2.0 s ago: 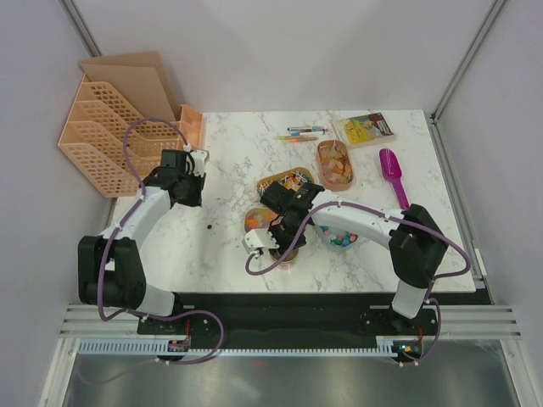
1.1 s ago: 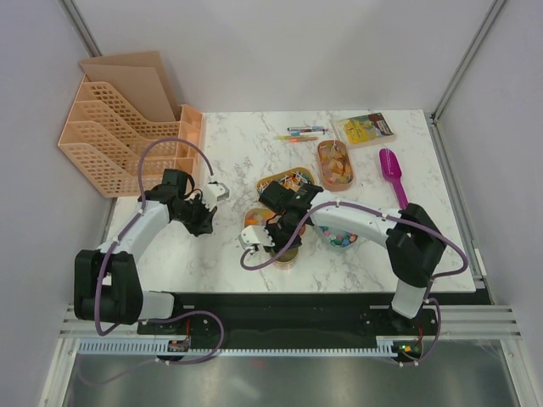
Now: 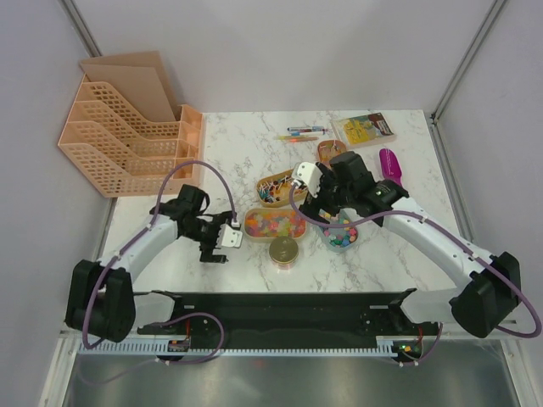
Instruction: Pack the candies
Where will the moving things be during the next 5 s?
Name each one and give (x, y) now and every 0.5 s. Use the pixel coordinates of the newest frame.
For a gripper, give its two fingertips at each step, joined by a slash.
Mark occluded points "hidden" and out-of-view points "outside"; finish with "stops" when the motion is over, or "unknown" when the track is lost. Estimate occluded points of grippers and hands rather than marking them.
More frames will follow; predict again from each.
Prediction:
jar with gold lid: (284, 252) (284, 252) (287, 254) (302, 256) (315, 256) (329, 256) (341, 255) (348, 255) (351, 255) stops
blue tray of colorful candies: (333, 226) (333, 226) (333, 226) (332, 225) (332, 222) (332, 219) (333, 215) (334, 213) stops
robot's left gripper: (235, 231)/(228, 260) (258, 251)/(250, 272) (269, 251)/(264, 272) (290, 249)/(288, 270) (302, 247)/(305, 271) (326, 247)/(327, 271) (334, 249)/(333, 271) (341, 250)/(339, 271) (344, 249)/(342, 270) stops
robot's right gripper: (307, 218)/(318, 189) (311, 208)/(323, 181) (316, 209)/(328, 182) (327, 204)/(340, 176) (342, 221)/(354, 193) (342, 240)/(346, 211) (364, 260)/(356, 231) (360, 262)/(347, 236) (362, 261)/(347, 235) (366, 265)/(352, 238) (377, 278)/(366, 249)

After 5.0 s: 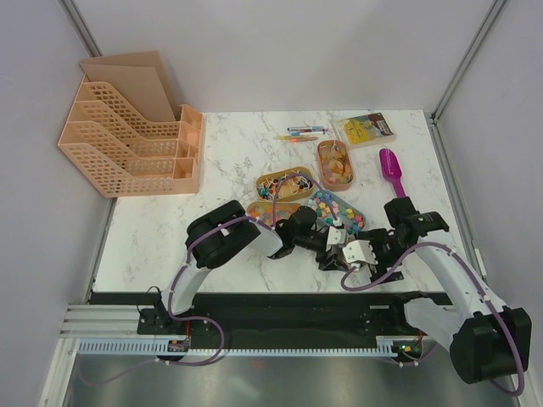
jar with gold lid: (356, 255) (356, 254) (355, 254) (355, 252) (354, 249) (351, 238) (350, 231) stops
robot's left gripper: (347, 250)/(345, 271) (348, 248)/(345, 269) (348, 248)/(346, 268) (348, 245)/(345, 265) (347, 244)/(344, 264) (341, 231)/(341, 251) stops
robot's right gripper: (377, 278)/(366, 249) (378, 265)/(369, 236) (369, 262)/(358, 236) (369, 261)/(358, 235) (374, 262)/(361, 235) (381, 274)/(368, 247) (367, 245)/(359, 218) (359, 237)/(346, 212) (356, 241)/(342, 217) (355, 240)/(343, 218) (351, 243)/(346, 219)

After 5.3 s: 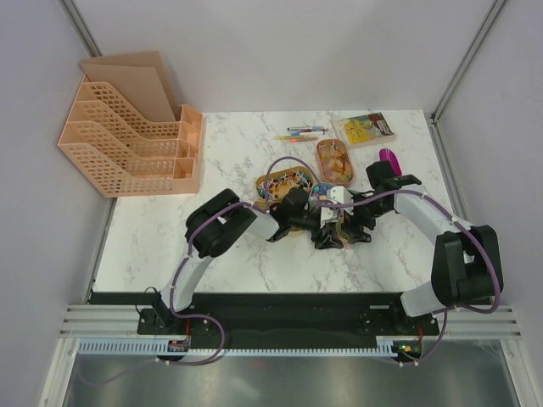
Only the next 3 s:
jar with gold lid: (349, 231) (348, 231) (345, 232) (340, 235) stops
tan tray of gummy candies: (282, 217) (281, 217) (278, 217) (269, 218) (262, 218) (253, 217) (247, 216)
robot's left gripper: (340, 229)/(339, 249) (339, 229)/(339, 248) (338, 228)/(338, 247) (324, 231)/(326, 255) (311, 235)/(315, 259) (311, 183)/(320, 207) (214, 145)/(241, 153)
robot's right gripper: (348, 243)/(348, 219) (344, 241)/(349, 218) (344, 241)/(350, 219) (336, 246)/(340, 220) (342, 246)/(347, 221) (359, 186)/(383, 172) (406, 170)/(437, 173)

